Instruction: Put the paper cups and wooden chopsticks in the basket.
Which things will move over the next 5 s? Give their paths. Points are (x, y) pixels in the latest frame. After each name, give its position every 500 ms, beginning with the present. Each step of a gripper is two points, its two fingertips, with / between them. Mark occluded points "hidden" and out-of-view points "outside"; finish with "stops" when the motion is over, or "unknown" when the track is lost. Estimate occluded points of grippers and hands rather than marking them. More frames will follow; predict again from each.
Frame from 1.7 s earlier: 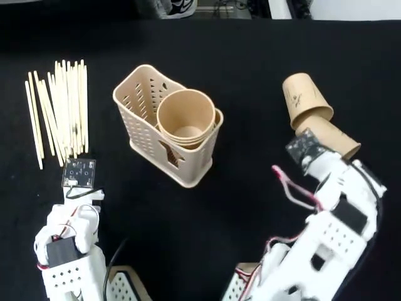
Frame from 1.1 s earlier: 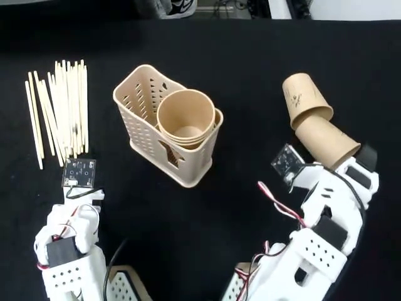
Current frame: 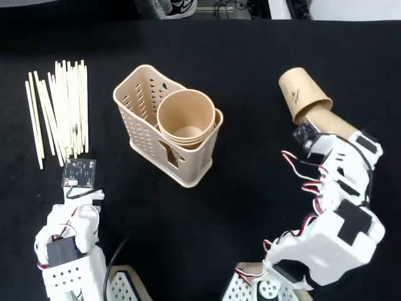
brown paper cup: (332, 130) (326, 153) (314, 167) (278, 142) (242, 118) (213, 98) (212, 91) hidden hidden (154, 115) (156, 166)
right gripper: (345, 144)/(357, 134) (339, 161)/(349, 153) (330, 169)/(337, 164) (302, 147)/(309, 141) (274, 125)/(280, 119) (251, 106)/(258, 100) (244, 109)/(250, 103) (232, 107)/(239, 101) (215, 115)/(227, 105) (195, 134)/(215, 116) (222, 148)/(247, 126)

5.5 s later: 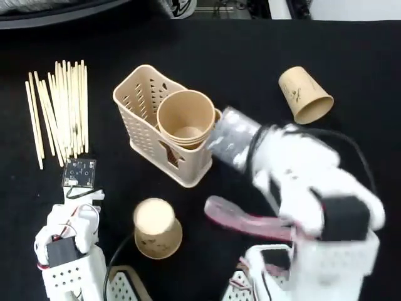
brown paper cup: (306, 95) (306, 95) (306, 95) (301, 106) (294, 124) (284, 141) (257, 136) (227, 129) (194, 119) (188, 117) (192, 115)
right gripper: (261, 161)/(289, 137) (311, 141)/(346, 121) (317, 118)/(352, 98) (313, 111)/(340, 96) (308, 121)/(325, 112) (301, 130)/(309, 127) (279, 125)/(287, 118) (251, 116)/(259, 108) (214, 102)/(222, 94) (203, 102)/(212, 95) (199, 99)/(217, 91)

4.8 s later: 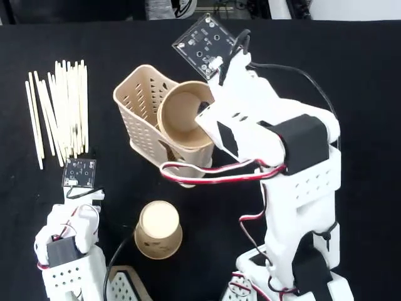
brown paper cup: (159, 230) (159, 230) (159, 230) (159, 230) (159, 230) (159, 230) (160, 231) (161, 232) (183, 223) (220, 208) (256, 193)
right gripper: (202, 106)/(214, 98) (193, 89)/(221, 79) (159, 95)/(190, 85) (180, 144)/(204, 115) (169, 236)/(177, 213) (160, 263)/(167, 233) (158, 259)/(168, 227) (157, 254)/(169, 222) (177, 242)/(193, 211) (210, 224)/(233, 197) (244, 205)/(273, 183)

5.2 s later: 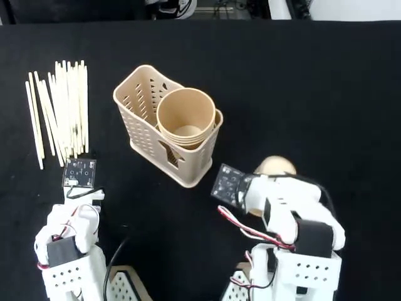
brown paper cup: (271, 187) (269, 185) (268, 182) (268, 182) (268, 182) (268, 182) (268, 175) (268, 172) (267, 178) (271, 174) (277, 161)
right gripper: (258, 198)/(289, 177) (273, 177)/(303, 160) (289, 156)/(317, 142) (282, 168)/(315, 154) (296, 156)/(321, 144) (291, 164)/(316, 154) (276, 157)/(301, 147) (279, 141)/(301, 132) (292, 132)/(313, 124) (298, 133)/(318, 125) (296, 138)/(315, 130)

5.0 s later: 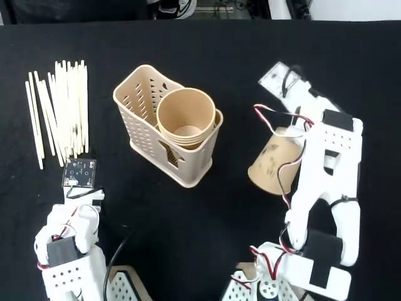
brown paper cup: (277, 161) (278, 148) (279, 145) (280, 142) (281, 139) (284, 138) (288, 136) (290, 134) (275, 132) (224, 127) (197, 115)
right gripper: (296, 138)/(315, 130) (296, 120)/(315, 112) (290, 135)/(310, 124) (284, 149)/(304, 136) (278, 164)/(299, 147) (283, 154)/(302, 143) (288, 144)/(305, 138) (293, 135)/(307, 132) (287, 131)/(296, 126) (245, 134)/(254, 125) (212, 111)/(219, 103)

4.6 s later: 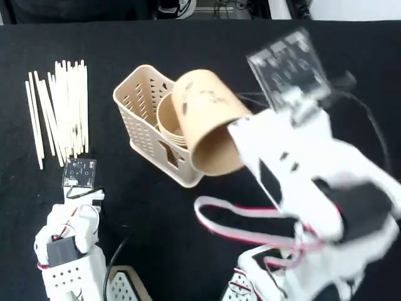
brown paper cup: (212, 123) (194, 114) (192, 115) (190, 120) (186, 115) stops
left gripper: (88, 202)/(96, 202) (88, 202)/(96, 202) (88, 202)/(96, 202) (88, 202)/(96, 202) (88, 202)/(96, 202) (88, 202)/(96, 202) (88, 202)/(96, 202) (75, 199)/(83, 199) (58, 196)/(68, 196) (47, 173)/(58, 172) (37, 146)/(49, 142)
right gripper: (233, 127)/(242, 119) (206, 107)/(214, 100) (203, 110)/(211, 103) (200, 110)/(214, 102) (178, 80)/(207, 73) (227, 110)/(249, 105) (277, 141)/(291, 138) (285, 151)/(296, 149) (282, 156)/(292, 155) (279, 157)/(288, 157) (276, 158)/(285, 157)

